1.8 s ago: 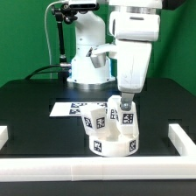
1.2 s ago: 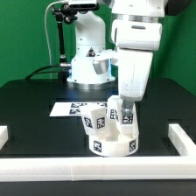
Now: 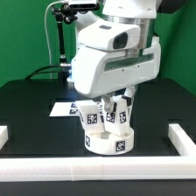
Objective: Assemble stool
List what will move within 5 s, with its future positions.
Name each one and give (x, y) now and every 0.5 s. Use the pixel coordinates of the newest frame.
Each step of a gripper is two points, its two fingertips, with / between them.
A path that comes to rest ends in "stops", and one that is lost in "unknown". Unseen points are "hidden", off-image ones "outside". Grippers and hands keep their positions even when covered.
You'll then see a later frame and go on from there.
white stool leg: (116, 117) (116, 117) (115, 117) (120, 119) (125, 120) (133, 123) (139, 124) (143, 124) stops
round white stool seat: (109, 141) (114, 141) (119, 140) (128, 143) (138, 146) (148, 149) (153, 149) (156, 149) stops
white stool leg: (90, 117) (96, 115) (101, 113) (119, 114) (138, 116) (151, 119) (161, 121) (165, 122) stops
white stool leg: (120, 113) (130, 115) (140, 116) (149, 121) (160, 126) (165, 133) (167, 137) (169, 138) stops
gripper: (113, 111)/(124, 107) (109, 110)/(125, 108) (106, 110)/(125, 110) (110, 109)/(128, 112) (120, 110)/(134, 114) (126, 110)/(136, 115) (138, 111)/(141, 116) (139, 107)/(141, 117) (138, 97)/(143, 107) (130, 96)/(154, 104) (125, 98)/(158, 102)

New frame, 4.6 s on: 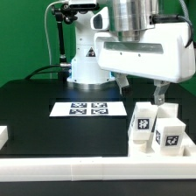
white stool leg: (143, 124) (143, 124) (143, 124) (143, 124) (143, 124) (142, 124) (142, 125) (141, 124) (136, 124) (134, 124) (134, 125)
round white stool seat: (156, 149) (156, 149) (156, 149) (156, 149) (156, 149) (156, 149) (155, 149) (154, 149) (151, 149) (149, 149) (149, 149)
white stool leg: (165, 122) (165, 122) (165, 122) (165, 122) (165, 122) (165, 122) (164, 122) (163, 122) (160, 122) stops
white stool leg: (169, 138) (169, 138) (169, 138) (169, 138) (169, 138) (169, 137) (169, 137) (168, 137) (163, 137) (161, 137) (160, 137)
gripper: (129, 96)/(155, 103) (124, 97)/(160, 100) (129, 98)/(166, 96) (130, 98)/(160, 93) (136, 101)/(151, 95) (142, 109)/(144, 101) (140, 115)/(142, 107) (137, 113)/(141, 108) (127, 111)/(138, 107) (125, 110)/(141, 108) (124, 111)/(142, 111)

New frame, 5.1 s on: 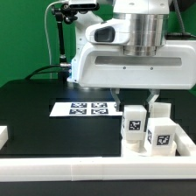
white stool leg: (134, 125) (134, 126) (135, 126) (138, 125) (139, 124) (138, 124) (132, 126) (130, 126) stops
round white stool seat: (149, 149) (150, 149) (153, 149) (156, 149) (156, 149) (155, 149) (150, 149) (149, 149) stops
white stool leg: (159, 122) (161, 122) (164, 122) (168, 123) (170, 123) (168, 123) (159, 122) (155, 122) stops
white stool leg: (160, 137) (162, 137) (164, 138) stops
gripper: (124, 111)/(143, 111) (126, 110)/(144, 112) (130, 110)/(146, 115) (138, 109)/(149, 115) (142, 109)/(148, 115) (143, 108)/(147, 116) (142, 95)/(153, 104) (137, 96)/(159, 104) (131, 97)/(165, 101) (126, 98)/(165, 99) (123, 99)/(157, 97)

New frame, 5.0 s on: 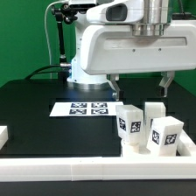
white stool leg: (165, 137) (165, 137) (165, 137) (165, 137) (165, 137) (165, 137) (164, 137) (160, 137) (162, 137) (163, 137) (156, 138)
gripper: (123, 99)/(157, 97) (124, 102)/(147, 97) (126, 104)/(136, 97) (131, 107)/(126, 99) (137, 111)/(121, 100) (134, 118)/(120, 106) (129, 115)/(122, 109) (123, 114)/(122, 108) (121, 113)/(128, 109) (120, 112)/(131, 109) (120, 109)/(136, 109)

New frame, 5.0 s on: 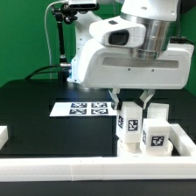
white stool leg: (129, 125) (129, 125) (129, 125) (129, 125) (133, 127) (135, 127) stops
round white stool seat: (145, 149) (144, 149) (143, 149) (144, 149) (148, 149) stops
white stool leg: (156, 138) (152, 138) (149, 138) (150, 138) (159, 138) (161, 138) stops
gripper: (120, 109)/(136, 109) (121, 108)/(139, 110) (124, 107)/(142, 111) (126, 108)/(143, 113) (134, 110)/(147, 116) (136, 108)/(151, 118) (132, 96)/(153, 107) (129, 98)/(161, 107) (129, 99)/(166, 103) (126, 105)/(156, 102) (127, 106)/(148, 100)

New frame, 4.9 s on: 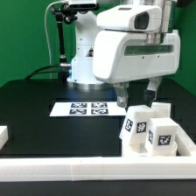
white stool leg: (135, 127) (135, 127) (135, 127) (135, 127) (135, 127) (131, 127) (127, 128) (123, 128) (122, 129) stops
round white stool seat: (149, 149) (149, 149) (149, 149) (149, 149) (149, 149) (145, 149) (140, 149) (136, 149) (136, 149) (136, 149) (138, 149)
white stool leg: (160, 122) (160, 122) (160, 122) (160, 122) (160, 122) (156, 122) (151, 121) (146, 121) (145, 121) (149, 122) (152, 123)
white stool leg: (161, 138) (161, 138) (161, 138) (161, 138) (161, 138) (155, 137) (151, 136) (148, 136) (148, 136) (144, 137) (146, 138)
gripper: (126, 105)/(150, 100) (131, 109)/(136, 101) (133, 111)/(125, 101) (138, 117)/(125, 106) (137, 120)/(128, 111) (134, 119)/(128, 113) (120, 120)/(123, 113) (114, 119)/(125, 114) (112, 118)/(128, 116) (112, 116)/(130, 117) (114, 117)/(132, 119)

